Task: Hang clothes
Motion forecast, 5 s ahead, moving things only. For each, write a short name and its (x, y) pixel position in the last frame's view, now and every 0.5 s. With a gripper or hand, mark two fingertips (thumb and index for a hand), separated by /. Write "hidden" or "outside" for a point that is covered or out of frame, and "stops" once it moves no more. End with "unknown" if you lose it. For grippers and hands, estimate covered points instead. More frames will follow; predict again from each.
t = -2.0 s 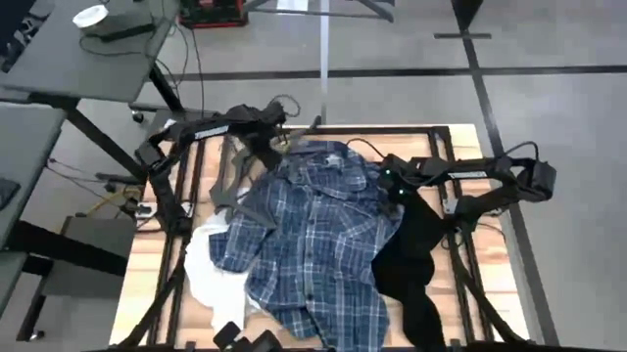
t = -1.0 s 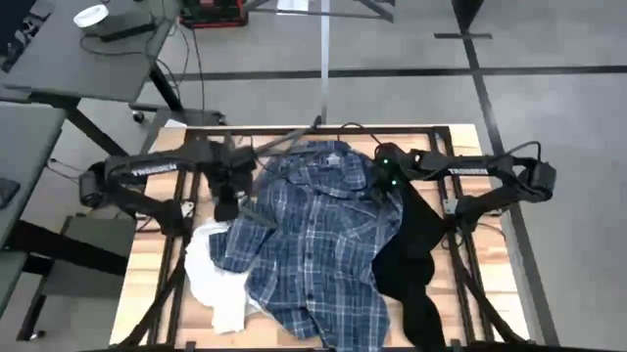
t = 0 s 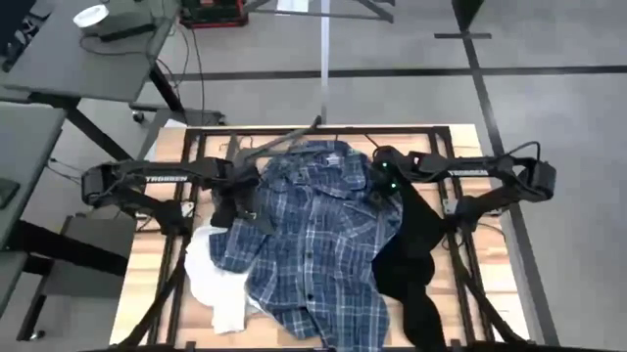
gray hanger: (238, 189) (236, 187) (240, 174) (249, 139) (254, 84) (266, 40) (286, 38) (297, 44) (314, 47) (341, 45) (354, 50)
gray hanger: (261, 164) (250, 164) (244, 163) stops
robot's left gripper: (236, 204)/(234, 211) (242, 209)/(239, 215) (245, 202)/(244, 205) (263, 171)/(264, 174) (272, 92)/(274, 93) (274, 26)/(274, 26) (293, 25)/(292, 24) (297, 28)/(296, 28) (305, 43)/(304, 43) (302, 77)/(305, 80) (277, 125)/(281, 130)
robot's right gripper: (362, 202)/(368, 193) (362, 202)/(368, 193) (358, 198)/(364, 189) (351, 178)/(356, 167) (343, 140)/(347, 127) (334, 116)/(339, 101) (335, 98)/(345, 83) (331, 96)/(338, 86) (336, 91)/(337, 90) (365, 89)/(367, 88) (395, 101)/(397, 99)

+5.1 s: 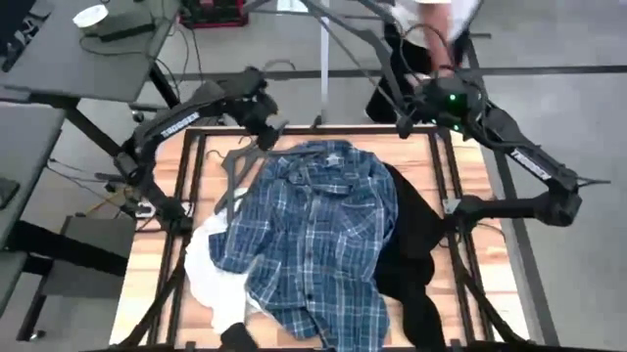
gray hanger: (357, 52) (360, 55) (360, 55) (360, 55) (360, 56) (360, 56) (360, 57) (361, 59) (361, 64) (360, 82) (356, 86)
gray hanger: (244, 163) (244, 163) (242, 165) (241, 167) (230, 170) (222, 174) stops
gray hanger: (268, 174) (268, 174) (262, 174) (256, 174) (241, 177) (232, 183) stops
robot's left gripper: (273, 135)/(277, 141) (276, 163)/(279, 169) (277, 171)/(280, 177) (268, 174)/(268, 175) (256, 169)/(256, 169) (256, 180)/(259, 182) (262, 172)/(266, 175) (273, 165)/(279, 169) (278, 168)/(279, 168) (277, 157)/(278, 158) (274, 163)/(281, 168)
robot's right gripper: (394, 101)/(396, 100) (396, 103)/(397, 102) (396, 103)/(397, 102) (396, 104)/(397, 102) (396, 104)/(397, 102) (396, 104)/(397, 102) (397, 104)/(398, 103) (397, 105)/(398, 104) (399, 110)/(400, 109) (400, 127)/(401, 125) (396, 130)/(398, 129)

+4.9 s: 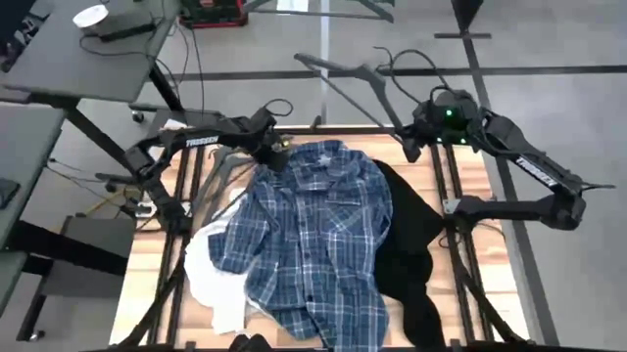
gray hanger: (357, 87) (356, 80) (359, 92) (356, 116) (349, 149) (322, 154) (310, 154) (299, 154) (293, 155) (288, 157) (285, 158)
robot's left gripper: (276, 164)/(282, 168) (273, 167)/(280, 172) (274, 162)/(274, 162) (277, 141)/(277, 141) (280, 137)/(280, 137) (298, 127)/(298, 127) (314, 129)/(315, 129) (297, 118)/(299, 126) (270, 133)/(273, 140) (273, 143)/(274, 150) (291, 145)/(292, 151)
robot's right gripper: (397, 132)/(398, 131) (396, 128)/(397, 126) (398, 128)/(399, 127) (403, 162)/(404, 161) (401, 176)/(402, 175) (367, 182)/(368, 181) (345, 176)/(345, 174) (341, 171)/(341, 170) stops

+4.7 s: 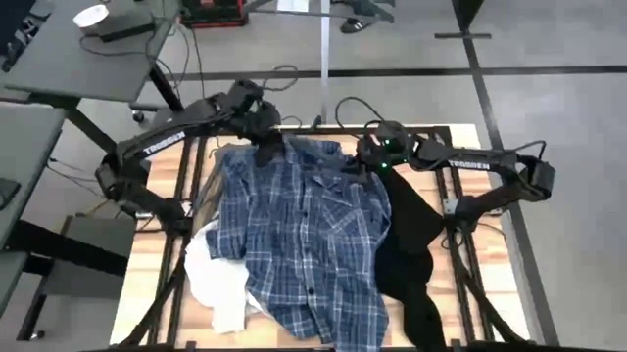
blue plaid shirt: (301, 234) (300, 234) (299, 234) (299, 235) (299, 235) (299, 235) (299, 235) (297, 230) (293, 224) (299, 223) (299, 216)
gray hanger: (286, 157) (284, 158) (281, 159) (279, 159) (279, 159) (279, 159) (279, 159) (274, 154) (269, 149) (280, 143) (284, 136)
robot's left gripper: (289, 145)/(290, 151) (297, 143)/(297, 149) (290, 153)/(290, 155) (289, 149)/(289, 151) (290, 148)/(290, 150) (289, 148)/(289, 150) (287, 148)/(287, 150) (282, 135)/(282, 137) (273, 132)/(274, 134) (288, 122)/(289, 124) (294, 111)/(295, 113)
robot's right gripper: (340, 169)/(340, 168) (337, 165)/(337, 163) (338, 156)/(339, 149) (343, 140)/(349, 137) (317, 155)/(323, 153) (325, 163)/(330, 161) (337, 164)/(337, 164) (349, 151)/(349, 151) (347, 136)/(347, 136) (325, 134)/(325, 134) (327, 152)/(328, 144)

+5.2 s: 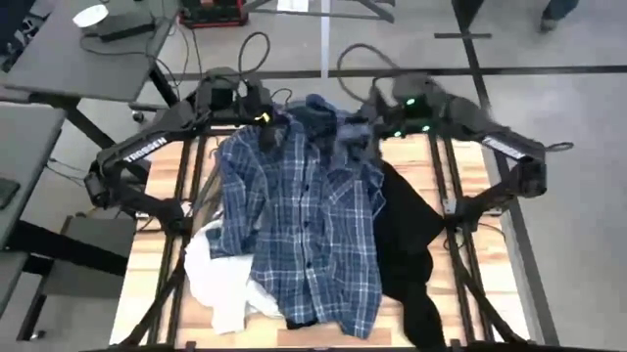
blue plaid shirt: (300, 213) (300, 212) (301, 210) (305, 209) (308, 209) (312, 206) (314, 200) (315, 198) (315, 198) (316, 173) (320, 130)
gray hanger: (285, 134) (286, 132) (287, 129) (297, 125) (307, 121) (317, 112) (322, 101) (321, 99) (321, 98) (327, 62) (328, 26)
robot's left gripper: (293, 111)/(293, 114) (291, 110)/(291, 113) (290, 109)/(291, 112) (292, 115)/(292, 117) (291, 118)/(292, 125) (282, 114)/(284, 121) (276, 100)/(280, 110) (265, 77)/(271, 86) (256, 105)/(261, 117) (249, 81)/(257, 93) (249, 81)/(256, 93)
robot's right gripper: (340, 140)/(341, 123) (365, 124)/(369, 109) (369, 123)/(370, 111) (339, 131)/(338, 121) (337, 125)/(337, 123) (360, 103)/(360, 101) (359, 101)/(360, 99) (357, 100)/(358, 99) (357, 98)/(357, 96) (364, 78)/(365, 76) (366, 28)/(368, 26)

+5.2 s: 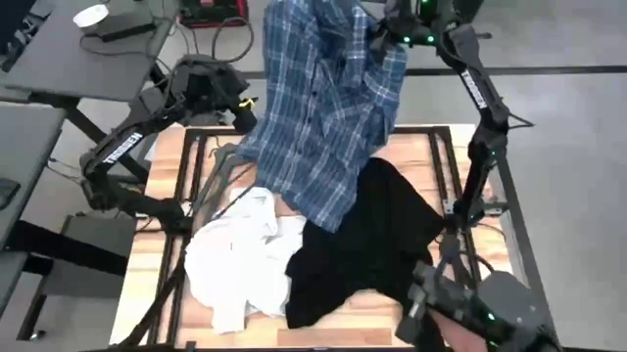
blue plaid shirt: (322, 108) (310, 99) (311, 88) (310, 86) (311, 86) (312, 87) (314, 88) (315, 88) stops
gray hanger: (328, 10) (314, 4) hidden hidden hidden hidden hidden (319, 5) (321, 5) (324, 5) (326, 5)
hand on the left: outside outside outside outside outside outside outside (288, 281)/(269, 267) (292, 250)/(274, 236) (291, 242)/(274, 229) (285, 242)/(266, 230)
hand on the right: (428, 311)/(438, 297) (401, 284)/(412, 271) (397, 273)/(408, 260) (391, 268)/(405, 254) (389, 272)/(406, 256) (432, 290)/(449, 273) (475, 309)/(492, 290) (496, 320)/(514, 299) stops
robot's left gripper: (250, 86)/(257, 97) (251, 89)/(258, 101) (250, 91)/(257, 102) (251, 91)/(256, 103) (250, 92)/(256, 104) (248, 82)/(255, 93) (279, 41)/(289, 46) (294, 17)/(304, 20) (301, 3)/(310, 8) (305, 11)/(305, 11) (293, 27)/(293, 27)
robot's right gripper: (363, 28)/(364, 26) (348, 17)/(349, 16) (350, 5)/(351, 4) (346, 11)/(347, 9) (342, 15)/(344, 13) (359, 9)/(366, 3) outside outside (404, 1)/outside stops

